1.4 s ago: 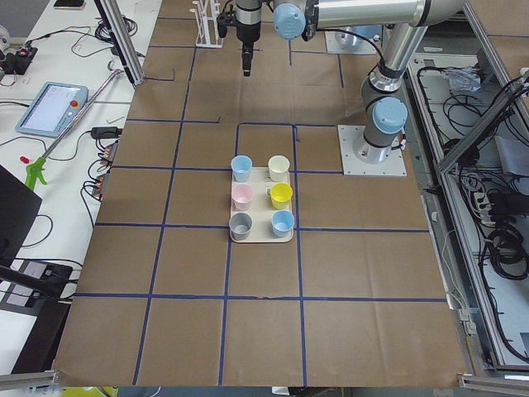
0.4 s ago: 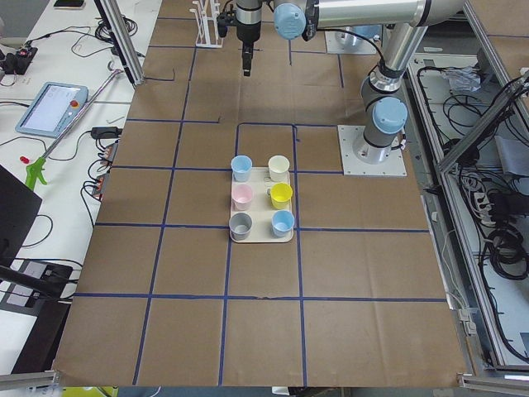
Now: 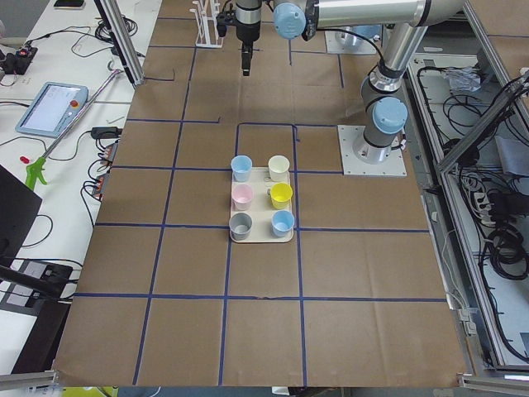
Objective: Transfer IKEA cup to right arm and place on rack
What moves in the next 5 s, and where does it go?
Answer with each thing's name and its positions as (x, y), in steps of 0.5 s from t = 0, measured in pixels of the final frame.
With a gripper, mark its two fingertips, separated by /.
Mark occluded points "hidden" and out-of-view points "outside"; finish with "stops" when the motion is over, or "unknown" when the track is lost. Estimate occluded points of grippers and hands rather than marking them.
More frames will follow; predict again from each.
light blue cup: (241, 168) (241, 168) (241, 168) (241, 168) (241, 168) (241, 168) (241, 168) (241, 168) (241, 168) (236, 151) (229, 124)
robot's left gripper: (247, 76)/(248, 59) (243, 81)/(245, 64) (239, 107)/(240, 88) (239, 120)/(240, 101) (235, 137)/(236, 118) (242, 155)/(243, 136) (247, 167)/(247, 149) (246, 169)/(247, 151) (244, 164)/(245, 157) (239, 155)/(239, 154) (234, 131)/(234, 130)
robot's right gripper: outside outside outside outside outside outside outside (259, 1)/outside (250, 6)/outside (244, 9)/(245, 7) (241, 2)/(244, 8)

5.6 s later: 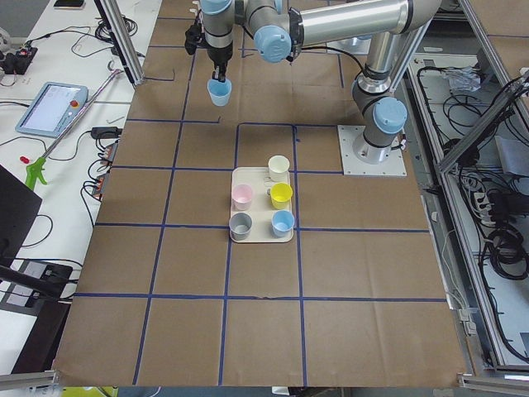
light blue cup: (219, 92) (205, 50) (210, 32) (222, 24) (238, 25) (244, 26) stops
robot's left gripper: (223, 82)/(223, 81) (210, 47)/(211, 46) (212, 19)/(213, 18) (236, 21)/(236, 21) (253, 23)/(253, 22) stops
robot's right gripper: outside/(247, 4) outside/(252, 11) (247, 4)/(257, 23) (247, 5)/(259, 24) (243, 3)/(255, 23) (240, 8)/(252, 27) (236, 13)/(248, 32) (231, 15)/(244, 34) (231, 16)/(244, 35) (231, 17)/(244, 36) (232, 22)/(241, 34)

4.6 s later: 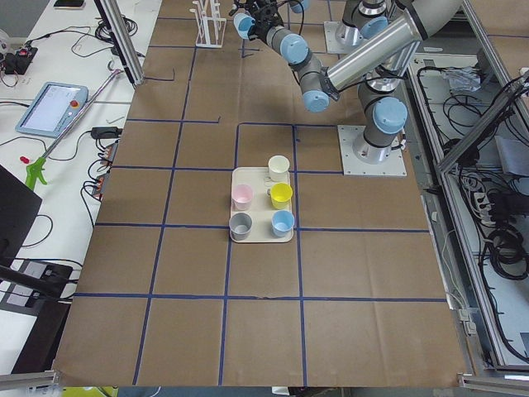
light blue cup: (244, 26) (244, 25) (243, 23) (239, 21) (234, 18) (226, 12) hidden hidden hidden hidden (192, 1)
robot's left gripper: (254, 23)/(255, 22) (254, 23)/(254, 23) (248, 26)/(257, 20) (238, 36)/(256, 22) (227, 54)/(242, 36) (221, 88)/(226, 67) (232, 86)/(231, 68) (245, 68)/(243, 52) (254, 71)/(254, 54) (275, 105)/(275, 86) (288, 134)/(288, 115)
robot's right gripper: (232, 18)/(244, 36) (232, 22)/(241, 34) (233, 23)/(241, 34) (233, 23)/(241, 35) (228, 21)/(235, 33) (210, 5)/(215, 15) outside outside outside outside outside

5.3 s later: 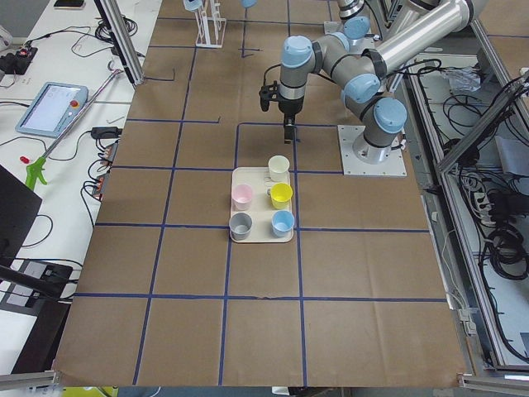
light blue cup: (193, 3) (193, 9) (194, 15) (194, 20) stops
cream cup: (279, 168) (279, 168) (279, 168) (278, 167) (274, 163) (269, 158) (255, 133) (231, 90) (208, 47) (206, 31) (216, 30)
robot's left gripper: (287, 144)/(287, 126) (283, 157)/(284, 139) (282, 163)/(282, 146) (280, 167)/(280, 149) (280, 163)/(280, 157) (274, 156)/(274, 156) (258, 126)/(258, 126) (228, 75)/(228, 74) (208, 30)/(208, 30) (207, 17)/(207, 17) (216, 27)/(216, 27)
robot's right gripper: outside (185, 4)/outside (186, 4)/outside outside outside outside outside outside/(241, 8) outside/(243, 14) outside/(244, 17) (235, 1)/(244, 21)

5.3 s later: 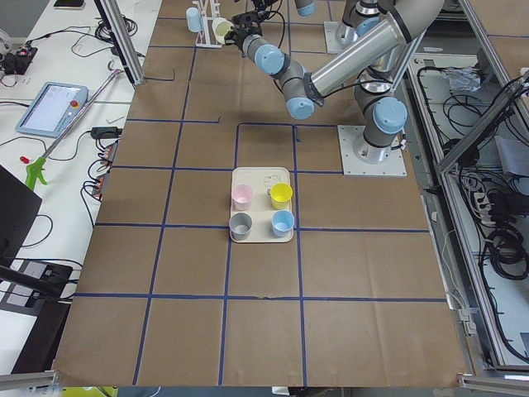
cream cup: (222, 29) (228, 28) (234, 26) (236, 26) (236, 26) (236, 26) (236, 25) (236, 25) (230, 23) (222, 19) (213, 11)
robot's left gripper: (231, 29)/(232, 29) (244, 26)/(244, 26) (246, 25)/(246, 25) (246, 25)/(246, 25) (246, 25)/(246, 25) (246, 25)/(246, 25) (246, 25)/(246, 25) (243, 25)/(249, 23) (235, 29)/(254, 22) (223, 41)/(243, 32) (204, 68)/(219, 54)
robot's right gripper: (236, 3)/(245, 23) (239, 11)/(249, 31) (238, 11)/(249, 31) (236, 11)/(248, 31) (230, 14)/(241, 34) (225, 15)/(237, 35) (226, 20)/(235, 35) (226, 20)/(234, 35) (225, 20)/(234, 35) (212, 15)/(220, 29) outside/(203, 3)

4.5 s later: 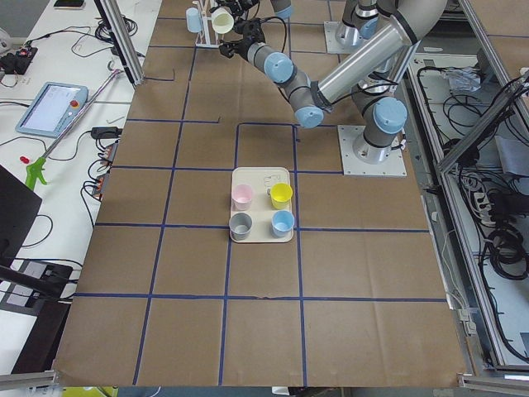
cream cup: (222, 20) (213, 11) hidden hidden hidden hidden hidden hidden (199, 3) stops
robot's left gripper: (223, 41)/(244, 32) (205, 67)/(221, 52) (207, 83)/(213, 64) (237, 78)/(238, 61) (252, 72)/(252, 56) stops
robot's right gripper: (214, 16)/(222, 30) outside/(204, 5) outside outside outside outside outside outside outside outside outside

